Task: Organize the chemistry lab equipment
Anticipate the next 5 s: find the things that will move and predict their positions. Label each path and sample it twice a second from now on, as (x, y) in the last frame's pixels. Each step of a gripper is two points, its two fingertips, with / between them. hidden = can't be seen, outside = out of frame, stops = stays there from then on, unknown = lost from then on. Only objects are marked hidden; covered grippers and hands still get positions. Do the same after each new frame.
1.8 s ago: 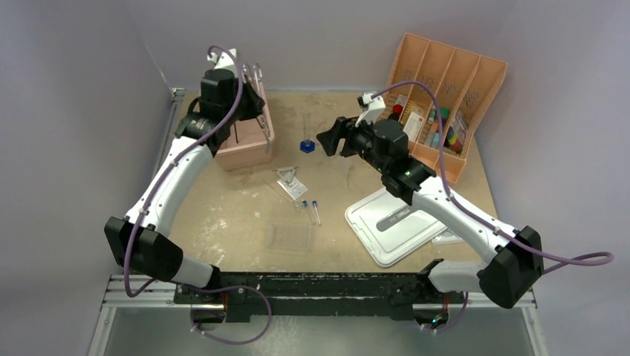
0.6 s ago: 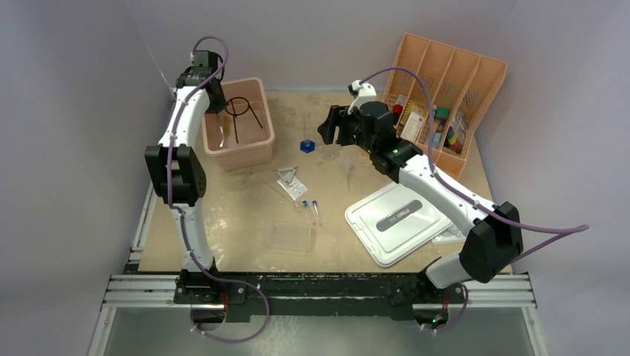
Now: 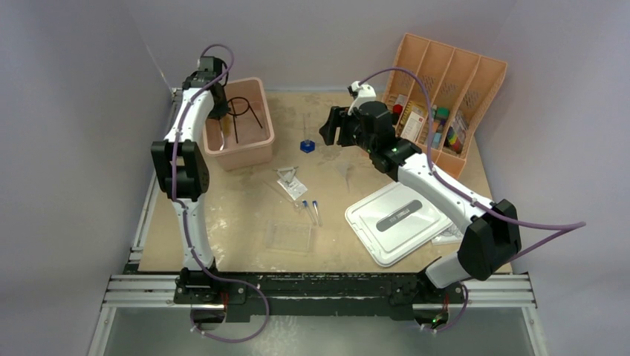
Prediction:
robot's left gripper: (219, 118)/(220, 117) (223, 131)/(224, 131) (219, 129)/(223, 128) (210, 106)/(219, 104) (237, 117)/(252, 112) (271, 130)/(286, 126) (267, 121)/(282, 117) (264, 124)/(279, 120) (264, 124)/(279, 121) (272, 119)/(288, 117) (291, 121)/(306, 122)
robot's right gripper: (321, 129)/(340, 127) (320, 131)/(338, 129) (319, 131)/(338, 129) (319, 131)/(338, 129) (328, 148)/(347, 147) (334, 160)/(354, 160) (310, 130)/(328, 127) (303, 127)/(316, 122) (303, 121)/(308, 119) (305, 123)/(309, 121) (309, 121)/(312, 119)

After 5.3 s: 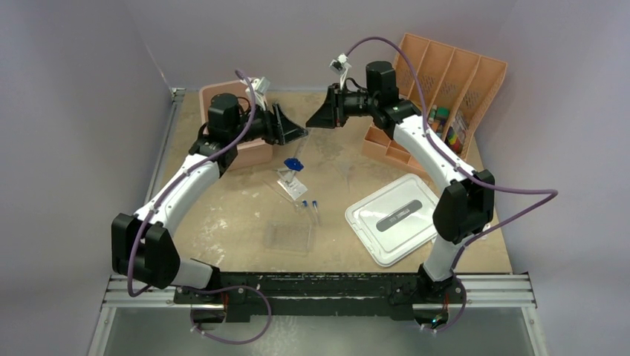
graduated cylinder with blue base: (297, 151) (297, 155) (296, 156) (287, 150) (238, 128) (226, 128) (224, 132) stops
robot's left gripper: (297, 129)/(307, 131) (302, 147)/(305, 149) (304, 153)/(307, 155) (297, 144)/(300, 146) (235, 118)/(240, 116) (220, 126)/(225, 124) (220, 131)/(225, 131) (219, 135)/(224, 134) (219, 135)/(225, 134) (217, 132)/(224, 131) (208, 112)/(222, 108)
robot's right gripper: (307, 123)/(309, 122) (305, 126)/(306, 125) (305, 127)/(306, 126) (304, 127)/(309, 122) (323, 106)/(336, 103) (325, 113)/(340, 111) (326, 110)/(341, 107) (324, 108)/(338, 105) (323, 107)/(338, 105) (323, 107)/(338, 105) (324, 112)/(339, 111)

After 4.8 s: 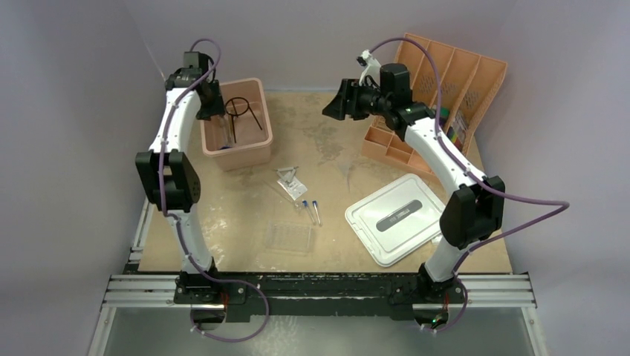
thin glass rod: (282, 195) (282, 195) (282, 195) (282, 195) (282, 195) (275, 190) (275, 167) (289, 131) (305, 107) (309, 102) (308, 99)
robot's left gripper: (211, 118)/(222, 115) (203, 124)/(221, 118) (190, 125)/(207, 115) (189, 126)/(206, 115) (192, 125)/(209, 115) (190, 122)/(208, 112) (179, 105)/(198, 94) (202, 91)/(218, 79) (288, 94)/(297, 85) (305, 91)/(308, 88) (311, 95)/(312, 94)
robot's right gripper: (324, 111)/(339, 109) (299, 137)/(316, 129) (285, 195)/(292, 184) (284, 199)/(287, 195) (284, 201)/(285, 198) (283, 197)/(284, 196) (285, 175)/(285, 174) (301, 141)/(302, 140) (307, 115)/(307, 115) (308, 105)/(309, 104) (306, 106)/(306, 106)

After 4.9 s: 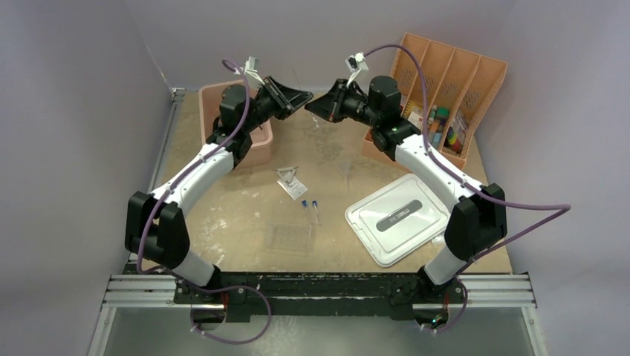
thin glass rod: (309, 101) (297, 86) hidden (219, 134) stops
robot's left gripper: (311, 95)/(312, 94) (304, 95)/(305, 95) (243, 109)/(245, 109) (216, 123)/(217, 123) (216, 132)/(218, 132) (218, 132)/(219, 132) (219, 136)/(221, 136) (217, 137)/(221, 137) (214, 136)/(222, 136) (213, 100)/(231, 97) (259, 112)/(275, 110)
robot's right gripper: (306, 106)/(306, 106) (301, 110)/(313, 107) (306, 112)/(318, 110) (308, 115)/(321, 114) (309, 118)/(322, 116) (310, 118)/(323, 116) (309, 118)/(323, 117) (309, 118)/(323, 117) (309, 118)/(323, 117) (317, 123)/(333, 123) (339, 164)/(356, 163)

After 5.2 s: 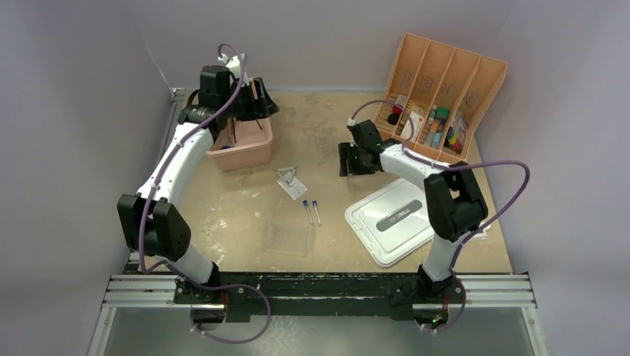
clear funnel: (347, 172) (346, 172) (341, 163) (327, 122) (320, 106) (307, 103) (282, 106) (257, 116) (250, 122) (248, 128) (246, 131)
robot's left gripper: (262, 110)/(278, 108) (262, 109)/(278, 106) (264, 110)/(279, 106) (285, 109)/(294, 97) (301, 108)/(307, 94) (292, 105)/(299, 94) (208, 113)/(223, 100) (189, 131)/(205, 119) (193, 132)/(209, 121) (195, 132)/(211, 121) (201, 123)/(217, 113)
robot's right gripper: (341, 174)/(357, 173) (344, 178)/(350, 177) (340, 172)/(340, 172) (327, 127)/(327, 127) (322, 119)/(322, 119) (312, 114)/(312, 114) (278, 118)/(278, 118) (258, 130)/(258, 130) (257, 132)/(258, 132) (255, 133)/(260, 130) (254, 127)/(264, 121)

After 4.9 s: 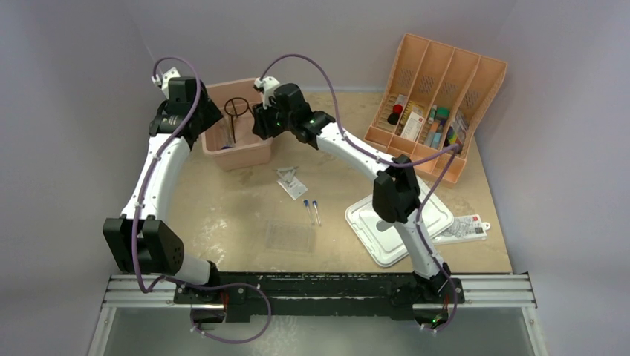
clay triangle: (287, 175) (287, 175) (287, 175) (287, 175) (287, 175) (287, 175) (292, 175) (304, 175) (316, 174) (318, 174) (324, 138)
small white packet: (292, 187) (292, 187) (292, 187) (292, 187) (292, 187) (292, 187) (297, 186) (311, 185) (323, 186) stops
robot's left gripper: (199, 125)/(215, 114) (204, 121)/(227, 107) (204, 119)/(230, 105) (207, 119)/(230, 106) (205, 119)/(229, 107) (205, 119)/(229, 107) (206, 119)/(230, 107) (206, 119)/(230, 107) (206, 119)/(230, 107) (236, 114)/(259, 106) (270, 124)/(288, 119)
robot's right gripper: (253, 130)/(261, 125) (284, 135)/(301, 128) (308, 158)/(321, 160) (291, 165)/(302, 165) (291, 169)/(299, 169) (291, 170)/(297, 170) (294, 169)/(295, 169) (320, 167)/(322, 166) (320, 170)/(325, 170) (323, 168)/(323, 168) (331, 131)/(331, 131)

